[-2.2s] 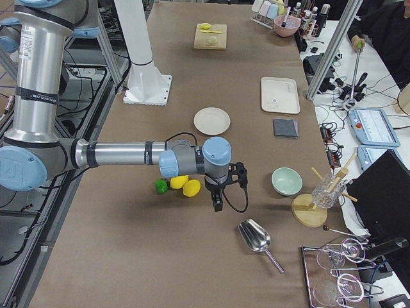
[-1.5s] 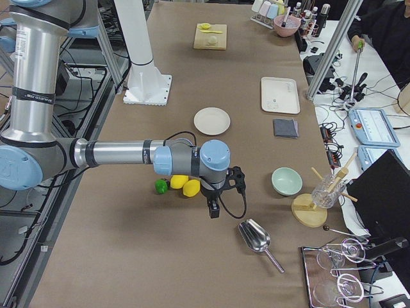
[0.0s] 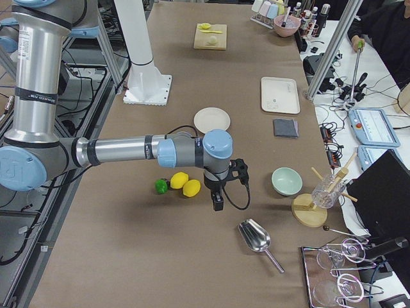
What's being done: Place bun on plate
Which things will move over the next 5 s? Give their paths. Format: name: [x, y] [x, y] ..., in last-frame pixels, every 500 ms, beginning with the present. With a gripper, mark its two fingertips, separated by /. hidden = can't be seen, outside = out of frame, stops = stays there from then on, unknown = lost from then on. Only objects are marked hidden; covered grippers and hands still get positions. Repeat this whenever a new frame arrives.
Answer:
round cream plate: [212, 121] [212, 121] [212, 121] [212, 121] [212, 121] [213, 121] [215, 112] [218, 102] [216, 99] [215, 95] [213, 94]
right gripper: [218, 210]/[218, 207] [225, 187]/[224, 184] [223, 164]/[222, 162] [218, 150]/[218, 147] [214, 142]/[214, 140] [213, 137]/[213, 135] [216, 127]/[216, 125] [219, 116]/[219, 114] [217, 112]/[217, 110] [215, 107]/[215, 105] [216, 109]/[216, 107]
left gripper: outside [227, 10]/[227, 8] [226, 16]/[226, 14] [224, 23]/[224, 21] [223, 27]/[223, 25] [222, 29]/[222, 27] [218, 33]/[218, 31] [214, 38]/[214, 36] [213, 40]/[213, 37] [212, 42]/[212, 39] [214, 47]/[214, 44]

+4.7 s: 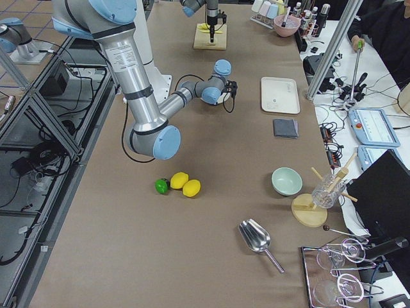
small pale bun: [212, 40] [215, 47] [218, 54] [216, 65] [211, 78] [206, 91] [208, 93] stops
right gripper: [215, 106]/[215, 104] [217, 110]/[217, 108] [220, 114]/[220, 112] [222, 124]/[222, 121] [224, 138]/[224, 135] [225, 152]/[225, 149] [228, 159]/[228, 156] [232, 173]/[232, 170] [236, 190]/[236, 187] [240, 203]/[239, 200] [243, 215]/[242, 212]
left gripper: [212, 42]/[212, 40] [215, 49]/[215, 47] [217, 56]/[217, 54] [216, 67]/[216, 64] [211, 80]/[211, 77] [206, 92]/[206, 90] [210, 89]/[210, 87] [218, 71]/[218, 68] [228, 45]/[228, 43] outside outside

